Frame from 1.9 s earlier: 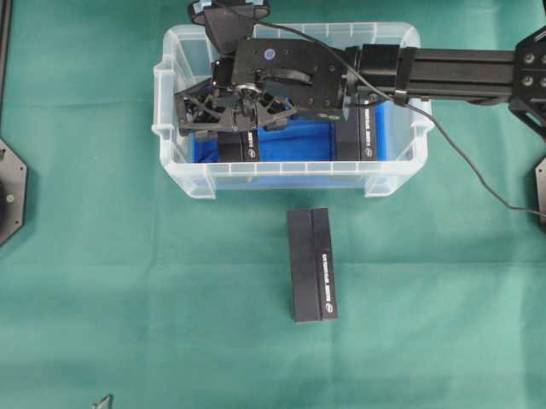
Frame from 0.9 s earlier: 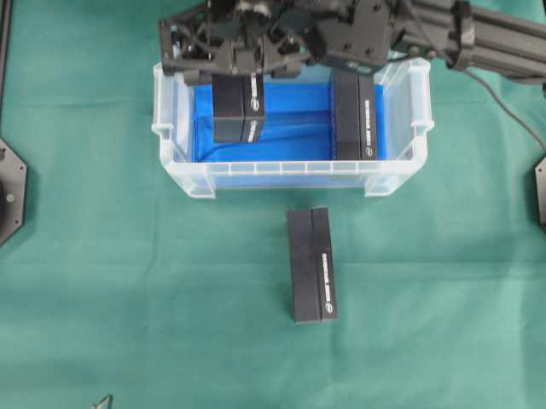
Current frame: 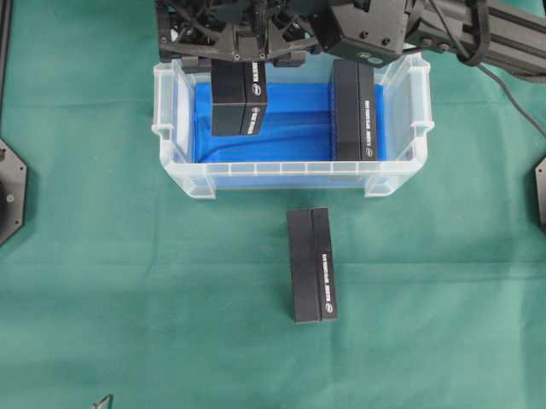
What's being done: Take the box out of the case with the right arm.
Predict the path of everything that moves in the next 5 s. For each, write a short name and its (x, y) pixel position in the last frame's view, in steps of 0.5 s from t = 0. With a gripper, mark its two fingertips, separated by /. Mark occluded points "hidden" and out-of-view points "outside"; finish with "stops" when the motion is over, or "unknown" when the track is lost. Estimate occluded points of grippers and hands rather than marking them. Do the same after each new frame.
black cardboard box: (240, 65) (241, 64) (241, 64) (241, 63) (241, 62) (239, 79) (230, 156) (235, 247) (235, 246) (236, 249) (237, 261)
robot's right gripper: (205, 53)/(259, 56) (205, 52)/(259, 55) (205, 52)/(259, 55) (206, 50)/(259, 53) (206, 50)/(259, 53) (203, 60)/(257, 62) (193, 149)/(249, 149) (206, 247)/(263, 242) (204, 240)/(262, 235) (204, 241)/(262, 237) (199, 262)/(251, 257)

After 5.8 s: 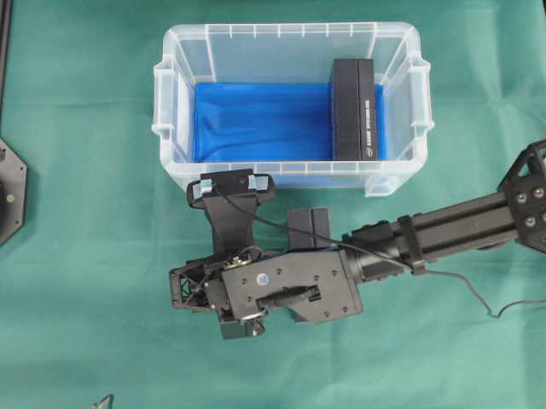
robot's right gripper: (214, 274)/(257, 273) (213, 270)/(257, 270) (205, 270)/(263, 269) (204, 265)/(261, 265) (191, 239)/(258, 237) (191, 225)/(261, 223) (228, 224)/(298, 220) (351, 214)/(423, 214) (487, 196)/outside (491, 190)/outside (480, 109)/outside

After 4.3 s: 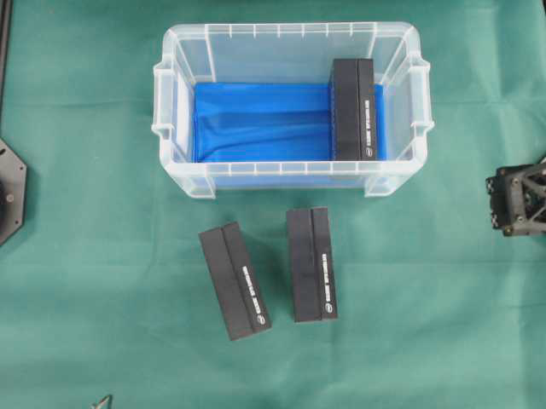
robot's right gripper: (492, 195)/outside (489, 145)/outside (480, 76)/(544, 74) (478, 75)/(543, 73) (478, 75)/(543, 74) (401, 70)/(464, 68) (332, 77)/(395, 72) stops

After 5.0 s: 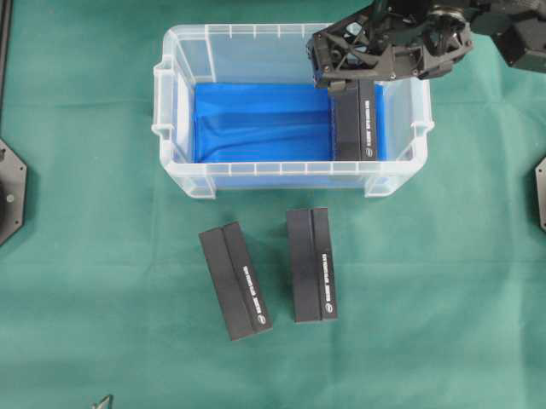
black cardboard box: (352, 115) (352, 115) (352, 115) (351, 116) (350, 116) (350, 116) (353, 115) (354, 115) (365, 98) (375, 71) (380, 63)
robot's right gripper: (331, 78)/(395, 73) (332, 78)/(395, 73) (342, 89)/(403, 85) (335, 106)/(393, 104) (326, 117)/(381, 116) (325, 118)/(378, 118) (334, 118)/(375, 118) (336, 117)/(377, 116) (347, 86)/(392, 84) (357, 44)/(409, 43) (361, 37)/(414, 36)

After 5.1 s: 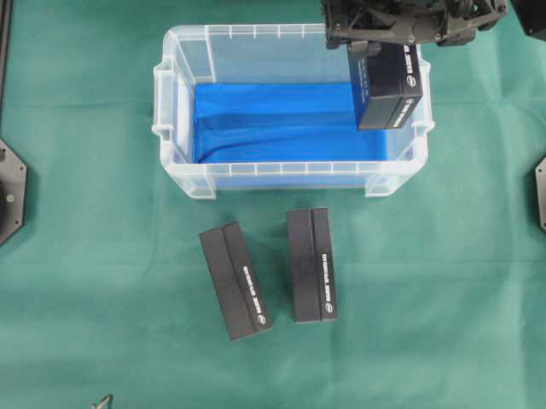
black cardboard box: (381, 61) (381, 61) (381, 61) (381, 61) (383, 79) (394, 148) (406, 228) (415, 258) (410, 255) (402, 259) (399, 263)
robot's right gripper: (361, 37)/(414, 36) (361, 37)/(413, 36) (361, 37)/(413, 36) (361, 37)/(413, 36) (359, 51)/(412, 48) (368, 137)/(422, 130) (386, 242)/(442, 235) (397, 257)/(454, 250) (392, 255)/(444, 249) (387, 256)/(432, 255) (381, 258)/(424, 257)

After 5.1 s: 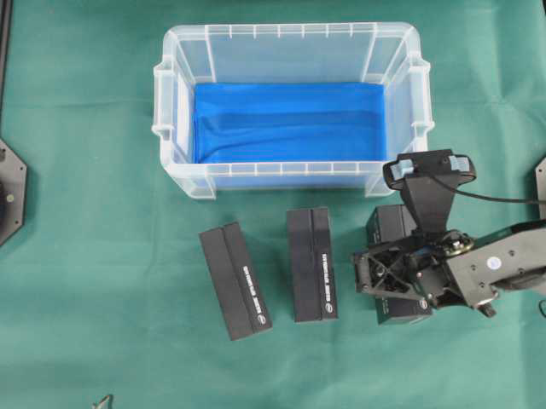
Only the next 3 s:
robot's right gripper: (384, 259)/(426, 259) (382, 262)/(430, 262) (376, 263)/(433, 264) (385, 255)/(447, 256) (403, 225)/(473, 224) (425, 220)/(495, 221) (492, 215)/outside

